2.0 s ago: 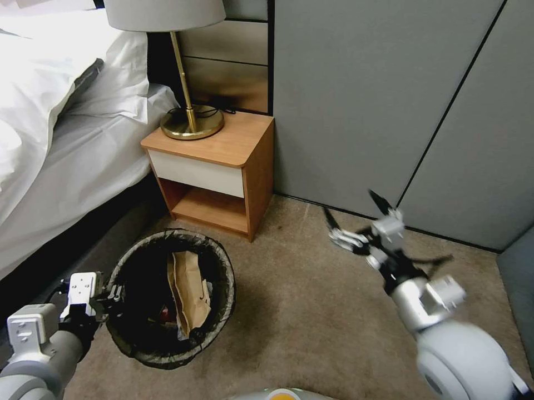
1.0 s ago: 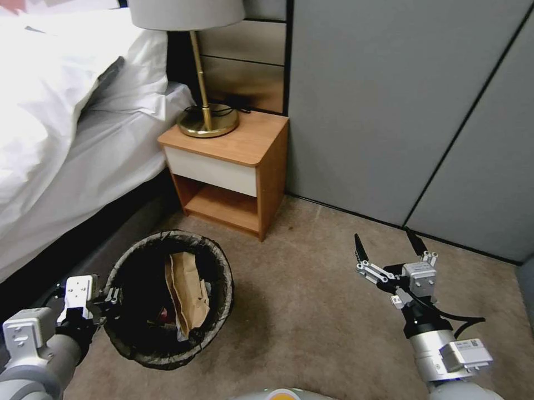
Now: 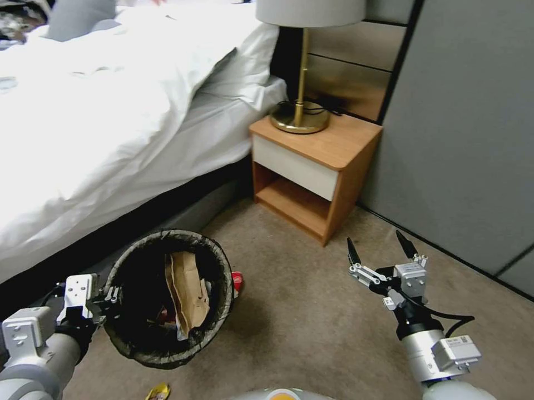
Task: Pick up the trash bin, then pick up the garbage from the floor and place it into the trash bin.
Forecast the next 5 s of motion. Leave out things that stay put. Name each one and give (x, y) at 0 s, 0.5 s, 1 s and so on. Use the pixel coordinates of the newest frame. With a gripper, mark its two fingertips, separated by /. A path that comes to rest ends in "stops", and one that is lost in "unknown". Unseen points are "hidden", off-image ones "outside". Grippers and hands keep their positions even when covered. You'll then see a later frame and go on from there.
crushed red and white paper cup: (223, 286) (253, 281) (282, 280) (295, 281) stops
yellow snack wrapper: (154, 398) (174, 387) (191, 373) (199, 368) stops
robot's right gripper: (397, 233)/(349, 240) (393, 234)/(346, 241) (390, 238)/(344, 244) (385, 243)/(340, 250) (379, 250)/(334, 258) (365, 250)/(330, 264) (335, 250)/(310, 267) (320, 264)/(298, 282) (319, 272)/(298, 288) (312, 268)/(291, 284) (310, 270)/(289, 285)

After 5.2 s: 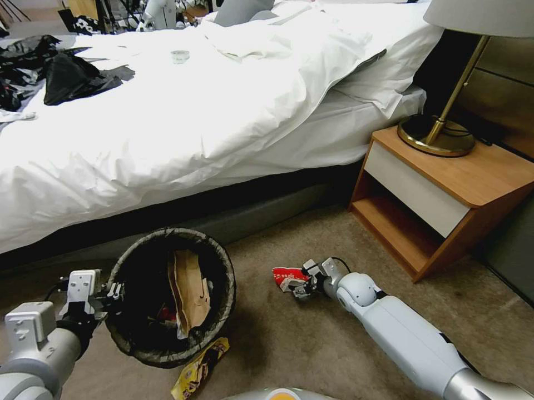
crushed red and white paper cup: (295, 281) (294, 277) (295, 274) (299, 251) (280, 203) (228, 204) (182, 229) (179, 262) (182, 283) (183, 301) (179, 298)
robot's right gripper: (310, 271)/(290, 286) (303, 273)/(293, 281) (299, 277)/(298, 277) (299, 264)/(299, 264) (288, 204)/(288, 204) (236, 192)/(236, 192) (194, 238)/(194, 238) (188, 266)/(188, 267) (190, 269)/(176, 289) (212, 228)/(177, 267) (287, 165)/(247, 191)

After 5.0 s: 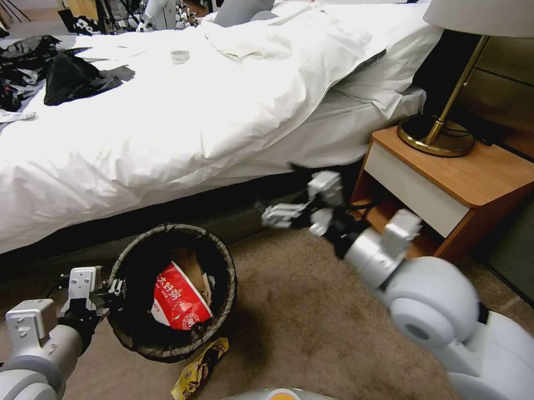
yellow snack wrapper: (199, 368) (199, 368) (214, 361) (229, 354) (249, 349) (273, 344) (290, 343) (304, 343) (319, 343) (316, 327) (315, 313)
robot's right gripper: (287, 165)/(247, 191) (369, 184)/(324, 200) (384, 214)/(337, 224) (391, 221)/(344, 228) (395, 228)/(348, 233) (393, 232)/(347, 236) (392, 234)/(347, 237) (400, 239)/(355, 239) (401, 241)/(356, 242) (398, 242)/(353, 243) (391, 241)/(348, 243)

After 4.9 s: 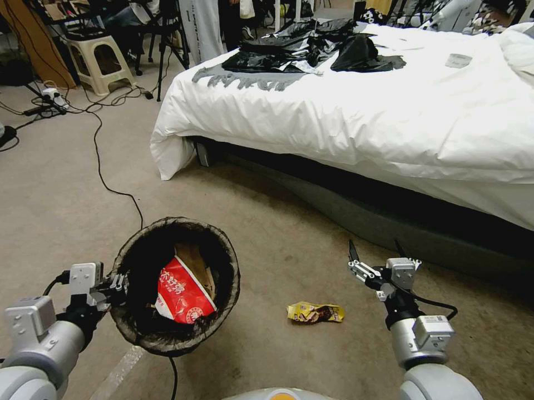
trash bin with black liner: (175, 286) (173, 288) (171, 290) (171, 293) (173, 295) stops
crushed red and white paper cup: (184, 292) (182, 295) (180, 297) (179, 299) stops
yellow snack wrapper: (315, 313) (315, 313) (315, 313) (315, 313) (315, 313) (315, 313) (315, 313) (314, 313) (310, 310) (309, 308) (290, 262)
robot's right gripper: (394, 241)/(350, 242) (368, 245)/(333, 256) (340, 278)/(315, 297) (328, 293)/(307, 312) (333, 298)/(312, 314) (334, 297)/(313, 314) (331, 299)/(311, 316) (327, 303)/(310, 317) (320, 307)/(314, 312) (315, 307)/(315, 307) (316, 258)/(316, 258)

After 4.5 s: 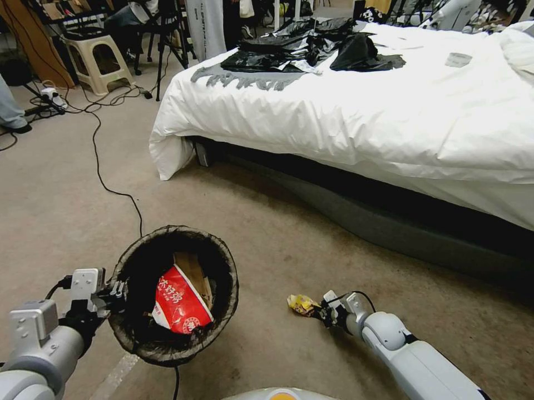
yellow snack wrapper: (309, 308) (290, 262) (271, 216) (220, 218) (179, 244) (170, 276) (175, 288) (181, 300) (177, 300) stops
robot's right gripper: (315, 307)/(315, 307) (316, 258)/(316, 258) (293, 214)/(293, 214) (235, 206)/(235, 206) (201, 246)/(201, 246) (198, 273)/(198, 274) (203, 264)/(189, 288) (221, 226)/(189, 270) (286, 155)/(244, 179) (393, 175)/(348, 186) (411, 216)/(362, 222)

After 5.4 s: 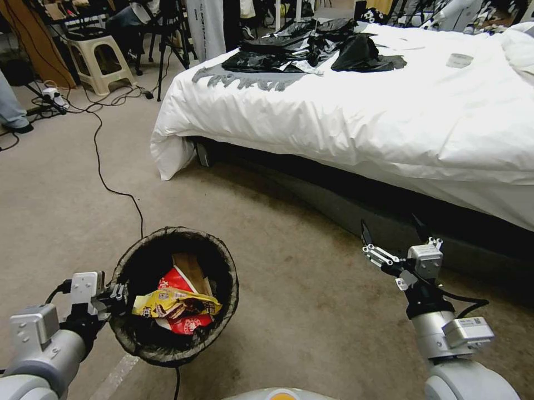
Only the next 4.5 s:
robot's right gripper: (412, 216)/(363, 221) (411, 218)/(363, 223) (409, 220)/(362, 225) (407, 222)/(361, 226) (407, 222)/(360, 227) stops

